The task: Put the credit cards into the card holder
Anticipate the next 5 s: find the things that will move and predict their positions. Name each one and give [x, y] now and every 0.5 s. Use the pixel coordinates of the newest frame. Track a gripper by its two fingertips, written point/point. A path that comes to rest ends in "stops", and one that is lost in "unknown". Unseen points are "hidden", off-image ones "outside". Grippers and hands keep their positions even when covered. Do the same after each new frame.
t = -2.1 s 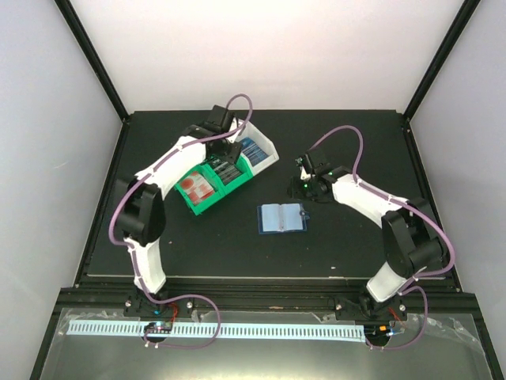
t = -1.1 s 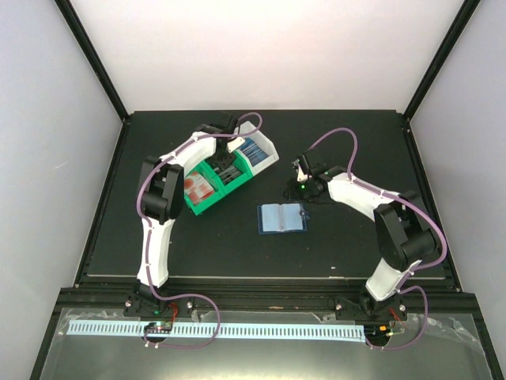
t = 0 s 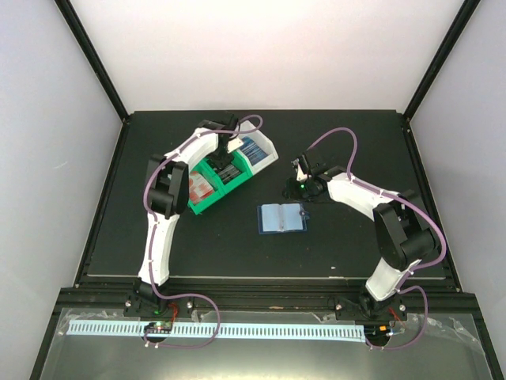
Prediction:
black credit card: [220, 165] [220, 165] [220, 165] [220, 165] [219, 165] [219, 164] [218, 164] [217, 163] [216, 163] [214, 162] [211, 160]
robot's left gripper: [212, 157]/[220, 166] [214, 158]/[220, 164] [212, 158]/[218, 163] [210, 158]/[219, 166] [212, 160]/[219, 166] [210, 161]/[218, 167] [209, 160]/[217, 167] [208, 160]/[216, 167] [207, 161]/[215, 166] [206, 160]/[213, 165] [206, 159]/[209, 162]

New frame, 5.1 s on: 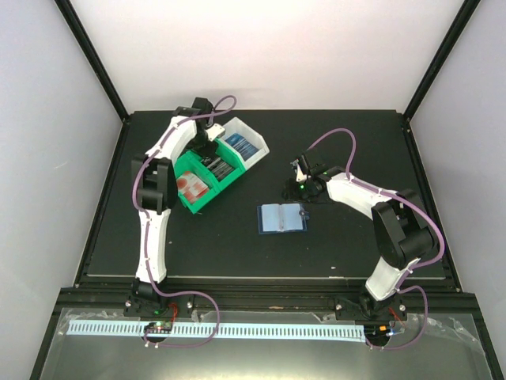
robot's left gripper: [204, 155]/[207, 157] [201, 151]/[208, 155] [206, 152]/[215, 158] [207, 157]/[214, 163] [207, 158]/[213, 162] [208, 160]/[212, 163] [210, 162]/[212, 163] [208, 160]/[211, 162] [203, 152]/[206, 154] [198, 155]/[202, 157] [196, 148]/[198, 150]

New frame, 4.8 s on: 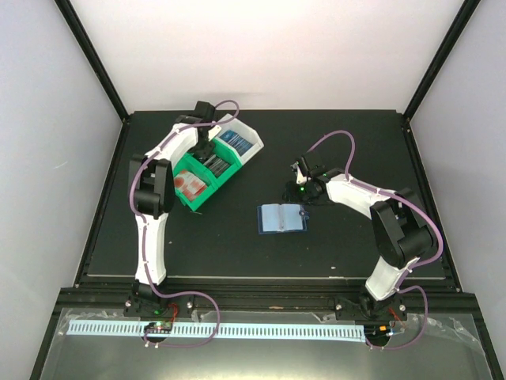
black credit card: [206, 158] [206, 157] [206, 157] [203, 151] [239, 177] [264, 192] [264, 192] [264, 191] [285, 200] [288, 220] [282, 217]
robot's left gripper: [196, 149]/[199, 151] [196, 148]/[199, 150] [198, 153]/[199, 154] [206, 140]/[206, 141] [238, 176]/[238, 176] [262, 192]/[262, 191] [263, 192]/[263, 191] [263, 192]/[263, 191] [248, 211]/[259, 204] [265, 225]/[273, 223] [263, 226]/[266, 225]
robot's right gripper: [283, 197]/[294, 198] [284, 198]/[295, 199] [284, 198]/[295, 199] [284, 186]/[295, 187] [264, 174]/[272, 177] [264, 179]/[271, 184] [269, 194]/[277, 200] [267, 193]/[267, 194] [287, 201]/[287, 201] [290, 222]/[291, 222] [285, 215]/[285, 215]

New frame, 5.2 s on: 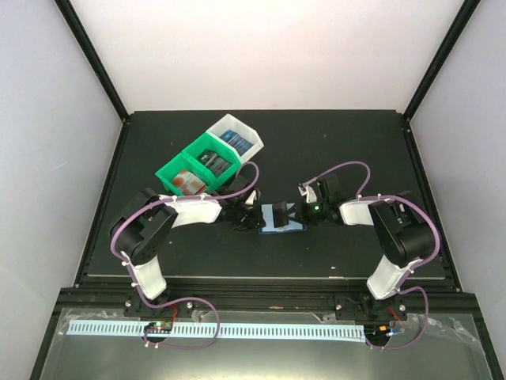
black credit card: [280, 215] [273, 215] [271, 215] [269, 215] [267, 216] [267, 218] [266, 217] [267, 217] [268, 218] [269, 219] [272, 219]
robot's right gripper: [284, 215]/[284, 216] [277, 216]/[277, 216] [274, 218]/[274, 218] [272, 217]/[273, 218] [270, 218]/[270, 218] [269, 219]/[269, 219] [269, 218]/[269, 218] [269, 219]/[269, 219] [270, 220]/[271, 221] [270, 221]/[271, 221] [271, 221]/[275, 224]

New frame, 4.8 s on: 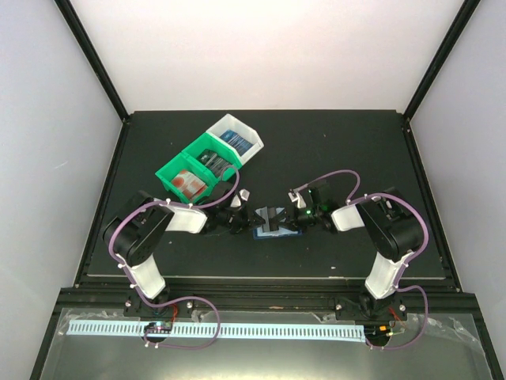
black credit card: [270, 219] [274, 220] [276, 220] [279, 220] [281, 221] [281, 220] [281, 219] [287, 218] [292, 217] [291, 216] [287, 216]
blue card holder: [277, 222] [279, 222] [284, 222] [287, 221] [289, 221] [290, 221] [290, 221] [291, 221] [290, 220] [288, 220] [285, 220]
robot's left gripper: [263, 224]/[265, 222] [266, 221]/[267, 221] [266, 223]/[268, 222] [268, 225]/[272, 223] [270, 223]/[274, 220] [271, 224]/[276, 221] [274, 224]/[279, 221] [283, 222]/[289, 219] [292, 220]/[298, 217] [286, 224]/[292, 222] [286, 224]/[292, 222]
robot's right gripper: [271, 221]/[272, 222] [270, 219]/[277, 224] [275, 218]/[285, 223] [278, 218]/[289, 222] [290, 217]/[294, 217] [290, 223]/[290, 223] [289, 223]/[289, 223] [297, 210]/[298, 210] [308, 207]/[310, 207] [301, 221]/[303, 221] [293, 221]/[295, 221]

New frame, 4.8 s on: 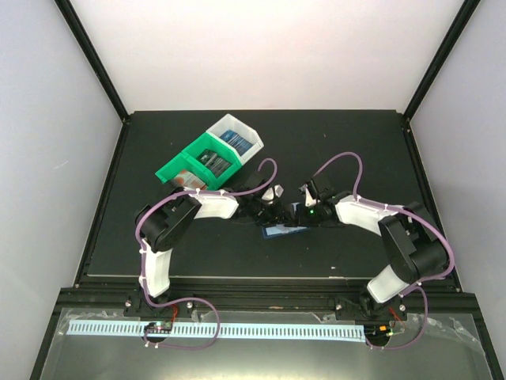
black credit card: [288, 216] [286, 215] [284, 215] [283, 216] [282, 216] [282, 216] [282, 216] [280, 216] [276, 216] [270, 216] [268, 217]
robot's left gripper: [286, 224]/[292, 222] [285, 224]/[291, 222] [286, 223]/[287, 223] [285, 223]/[285, 223] [283, 224]/[285, 224] [284, 224]/[284, 224] [283, 224]/[285, 224] [281, 224]/[284, 224] [280, 223]/[281, 223] [273, 223]/[274, 223] [269, 225]/[273, 223]
robot's right gripper: [296, 220]/[298, 221] [291, 221]/[293, 221] [295, 213]/[297, 213] [287, 199]/[291, 199] [279, 202]/[282, 202] [288, 205]/[293, 205] [289, 212]/[292, 212] [283, 214]/[285, 214] [285, 218]/[287, 218] stops

